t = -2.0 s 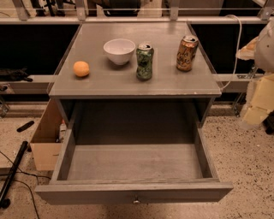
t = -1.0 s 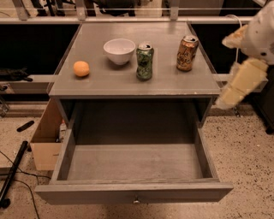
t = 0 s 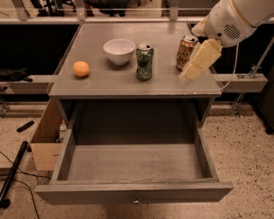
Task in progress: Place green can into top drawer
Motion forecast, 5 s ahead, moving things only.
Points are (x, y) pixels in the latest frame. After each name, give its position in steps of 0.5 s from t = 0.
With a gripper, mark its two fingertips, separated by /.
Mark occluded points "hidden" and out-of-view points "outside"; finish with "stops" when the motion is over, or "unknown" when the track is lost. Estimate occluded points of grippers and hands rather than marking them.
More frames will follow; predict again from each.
robot gripper: (183, 80)/(193, 30) (159, 77)/(169, 35) (135, 73)/(145, 34) (129, 68)/(136, 30) (140, 62)/(145, 23) (139, 69)/(144, 29) (139, 76)/(143, 35) (138, 74)/(142, 36) (136, 69)/(139, 41) (133, 63)/(136, 45) (132, 62)/(135, 47)

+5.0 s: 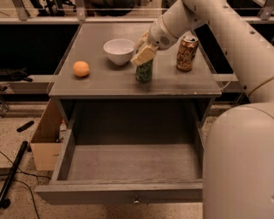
green can: (144, 64) (150, 63) (167, 62) (166, 71) (174, 92) (169, 103) (153, 134) (140, 152) (131, 154) (135, 149) (146, 147)
robot gripper: (132, 62)/(135, 47) (139, 60)/(141, 45) (155, 58)/(156, 43) (153, 65)/(158, 47) (163, 85)/(169, 65) (157, 95)/(164, 77) (143, 126)/(151, 110) (131, 144)/(139, 128) (122, 148)/(129, 134) (126, 143)/(131, 129) (138, 142)/(142, 129)

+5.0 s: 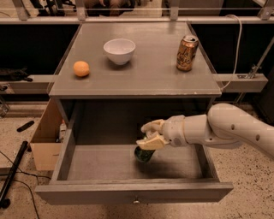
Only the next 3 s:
green can: (146, 147) (148, 152) (137, 153) (129, 149) stops
robot gripper: (138, 142)/(142, 129) (140, 148)/(145, 134) (131, 149)/(136, 135) (122, 145)/(127, 131) (121, 145)/(127, 131) (122, 152)/(133, 124) (122, 160)/(139, 117)

